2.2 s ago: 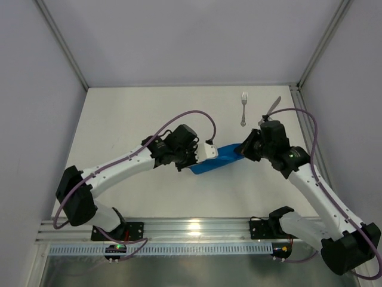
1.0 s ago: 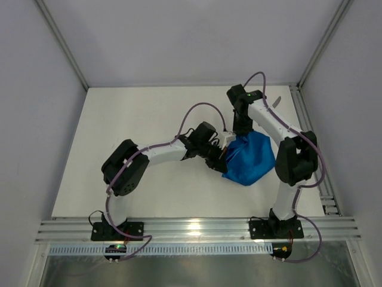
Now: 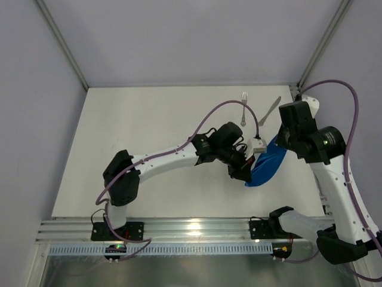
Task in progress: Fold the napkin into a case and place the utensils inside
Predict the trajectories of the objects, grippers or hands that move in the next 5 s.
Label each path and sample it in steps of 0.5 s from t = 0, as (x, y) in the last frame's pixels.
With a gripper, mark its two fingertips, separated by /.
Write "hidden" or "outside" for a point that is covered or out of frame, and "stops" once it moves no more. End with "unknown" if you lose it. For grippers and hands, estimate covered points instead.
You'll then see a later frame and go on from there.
blue cloth napkin: (266, 163) (279, 173) (245, 156) (230, 151) (224, 150) (218, 150) (216, 150) stops
robot's left gripper: (251, 181)/(251, 181) (259, 189)/(259, 189) (221, 159)/(221, 159) (204, 167)/(204, 167) (198, 170)/(198, 170) (194, 170)/(195, 170) (185, 165)/(194, 168) (182, 156)/(187, 158) (189, 168)/(195, 173) (190, 172)/(191, 172) (188, 166)/(189, 167)
robot's right gripper: (283, 139)/(283, 139) (288, 149)/(288, 149) (230, 137)/(230, 137) (208, 132)/(208, 132) (193, 129)/(202, 131) (199, 113)/(212, 116) (216, 138)/(226, 140) (234, 147)/(244, 150) (241, 159)/(249, 161) (243, 159)/(250, 161) (240, 163)/(247, 166)

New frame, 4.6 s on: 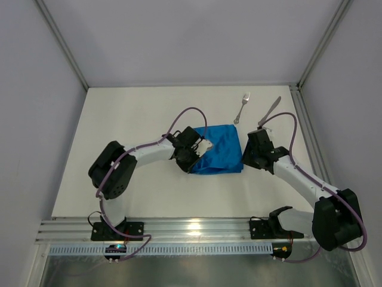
blue cloth napkin: (215, 150) (214, 150) (214, 150) (213, 150) (213, 150) (210, 153) (198, 159) (192, 161) (186, 163) stops
robot's left gripper: (190, 171)/(190, 171) (187, 166)/(189, 169) (175, 142)/(183, 148) (184, 126)/(195, 131) (187, 131)/(191, 132) (181, 137)/(181, 137) (164, 155)/(164, 155) (157, 157)/(157, 157) (154, 148)/(157, 150) (149, 143)/(158, 147) (151, 168)/(161, 174)
robot's right gripper: (243, 160)/(250, 163) (239, 163)/(246, 165) (227, 159)/(230, 159) (217, 158)/(219, 159) (216, 163)/(219, 163) (215, 161)/(218, 162) (212, 161)/(216, 161) (189, 173)/(191, 172) (177, 183)/(180, 182) (206, 155)/(214, 156) (212, 167)/(215, 167)

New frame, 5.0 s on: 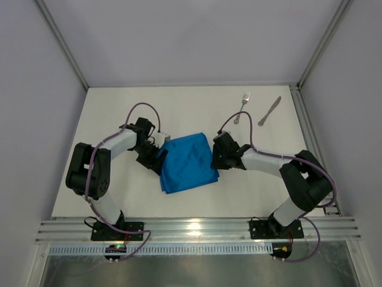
blue cloth napkin: (187, 163) (185, 167) (184, 169) (183, 171) (182, 172) (181, 173) (182, 174) (186, 179) (189, 183) stops
robot's left gripper: (151, 168)/(161, 174) (155, 168)/(162, 172) (158, 172)/(158, 172) (156, 173)/(156, 173) (152, 172)/(156, 175) (153, 155)/(160, 159) (155, 149)/(162, 152) (160, 153)/(161, 154) (162, 159)/(162, 159) (163, 160)/(163, 160) (157, 155)/(162, 159)
robot's right gripper: (212, 166)/(216, 167) (209, 174)/(210, 174) (210, 178)/(214, 178) (209, 156)/(216, 157) (205, 150)/(210, 151) (204, 152)/(207, 153) (206, 149)/(210, 150) (189, 157)/(189, 157) (189, 166)/(189, 166) stops

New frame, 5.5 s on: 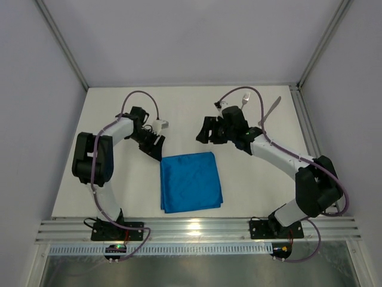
blue cloth napkin: (190, 183) (190, 183) (192, 184) (189, 185) (186, 185) (186, 184) (185, 184) (182, 186) (178, 188) (185, 182) (189, 176)
robot's left gripper: (155, 156)/(161, 160) (159, 159)/(164, 162) (162, 162)/(164, 162) (163, 161)/(163, 161) (163, 158)/(163, 158) (163, 157)/(163, 157) (163, 157)/(163, 157) (163, 157)/(163, 157) (164, 157)/(164, 157) (156, 147)/(159, 149) (161, 165)/(164, 167)
robot's right gripper: (197, 139)/(208, 139) (207, 156)/(219, 153) (202, 154)/(210, 152) (204, 161)/(211, 159) (203, 162)/(210, 161) (209, 161)/(218, 162) (202, 160)/(209, 161) (198, 166)/(202, 166) (197, 172)/(197, 172) (202, 168)/(202, 168) (206, 161)/(206, 161)

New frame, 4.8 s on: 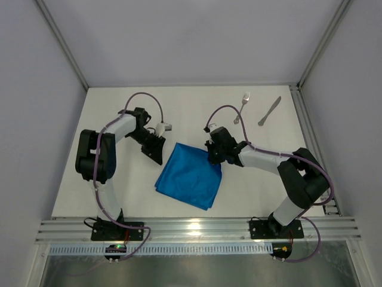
blue cloth napkin: (190, 176) (187, 178) (187, 179) (182, 184) (180, 185) (180, 185) (177, 184) (172, 184) (169, 184) stops
robot's left gripper: (159, 162)/(162, 164) (159, 172)/(162, 174) (162, 174)/(162, 174) (160, 172)/(161, 172) (160, 162)/(162, 163) (169, 167)/(171, 168) (171, 163)/(173, 163) (164, 151)/(169, 152) (171, 152)/(182, 155) (177, 154)/(190, 157) (182, 158)/(190, 160)
robot's right gripper: (209, 160)/(209, 160) (206, 161)/(206, 161) (199, 168)/(199, 168) (192, 180)/(192, 180) (194, 179)/(194, 179) (195, 179)/(195, 179) (189, 183)/(189, 183) (187, 188)/(187, 188) (186, 186)/(186, 186) stops

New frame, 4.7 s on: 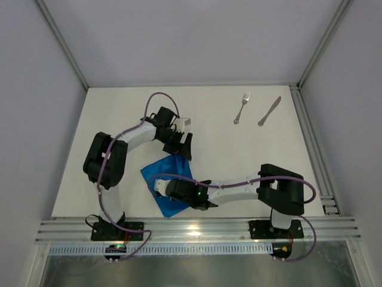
robot's left gripper: (179, 156)/(191, 159) (184, 158)/(187, 159) (184, 157)/(184, 157) (185, 157)/(185, 157) (185, 157)/(185, 157) (185, 157)/(185, 157) (185, 157)/(185, 157) (174, 147)/(181, 148) (165, 158)/(168, 160) (159, 160)/(163, 162) (164, 155)/(166, 156)
robot's right gripper: (185, 184)/(185, 184) (184, 184)/(184, 184) (183, 189)/(187, 175) (180, 173)/(197, 160) (175, 177)/(193, 169) (174, 175)/(188, 169) (179, 173)/(184, 171) (185, 172)/(185, 172) stops

